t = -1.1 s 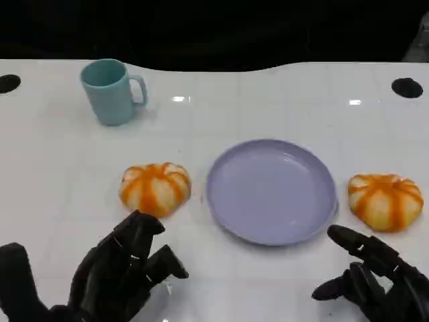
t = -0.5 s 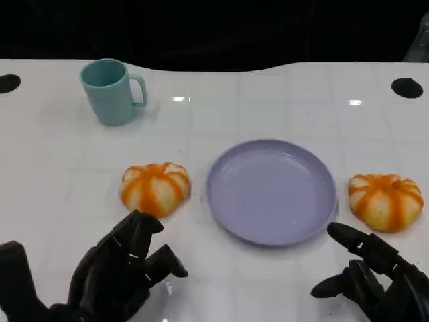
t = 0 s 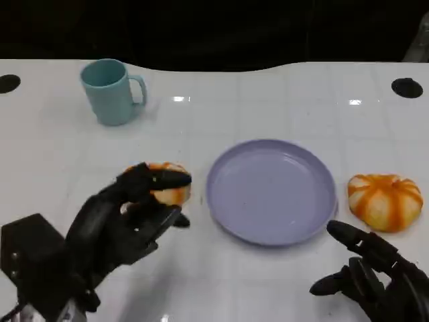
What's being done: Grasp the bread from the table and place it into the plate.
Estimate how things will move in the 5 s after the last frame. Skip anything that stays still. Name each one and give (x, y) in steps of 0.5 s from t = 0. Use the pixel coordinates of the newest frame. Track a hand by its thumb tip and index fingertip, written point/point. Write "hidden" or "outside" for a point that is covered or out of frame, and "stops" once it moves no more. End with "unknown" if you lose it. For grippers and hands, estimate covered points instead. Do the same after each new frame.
orange striped bread roll: (156, 190) (156, 190) (156, 190) (156, 189) (157, 189) (166, 186) (207, 176) (248, 167) (281, 162) (284, 177) (280, 202)
left robot hand: (188, 223)/(190, 178) (172, 218)/(185, 152) (172, 218)/(183, 157) (170, 217)/(180, 161) (167, 213)/(176, 163) (172, 208)/(181, 164) (209, 198)/(220, 156) (245, 188)/(260, 148) (274, 181)/(293, 144) (273, 189)/(299, 154) (270, 183)/(293, 144)

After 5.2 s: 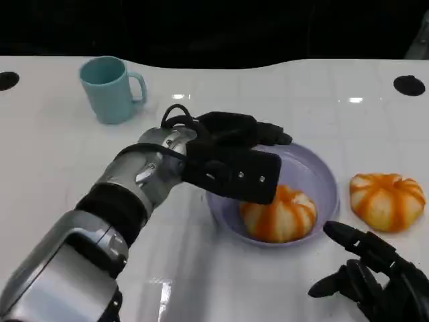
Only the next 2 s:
left robot hand: (269, 181)/(291, 140) (260, 169)/(279, 130) (210, 187)/(195, 135) (197, 229)/(175, 181) (186, 263)/(159, 217)

